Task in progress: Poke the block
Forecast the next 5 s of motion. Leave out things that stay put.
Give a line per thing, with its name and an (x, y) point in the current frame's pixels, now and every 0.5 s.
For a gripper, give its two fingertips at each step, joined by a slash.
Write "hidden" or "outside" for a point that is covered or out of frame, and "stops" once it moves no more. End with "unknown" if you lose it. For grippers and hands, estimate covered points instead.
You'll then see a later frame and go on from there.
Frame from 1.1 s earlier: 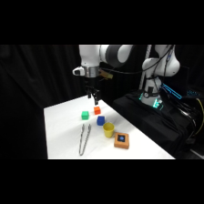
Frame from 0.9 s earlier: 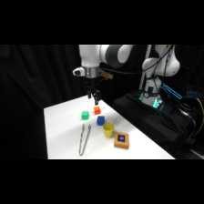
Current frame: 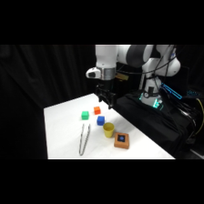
robot gripper: (100, 101)/(110, 109) (109, 108)/(118, 114) (117, 116)/(120, 118) (120, 123)/(121, 123) (123, 130)/(124, 131) (126, 136)/(127, 137) (125, 138)/(126, 138) (123, 140)/(125, 140) (119, 132)/(123, 134) (115, 122)/(122, 126) (110, 112)/(121, 118)

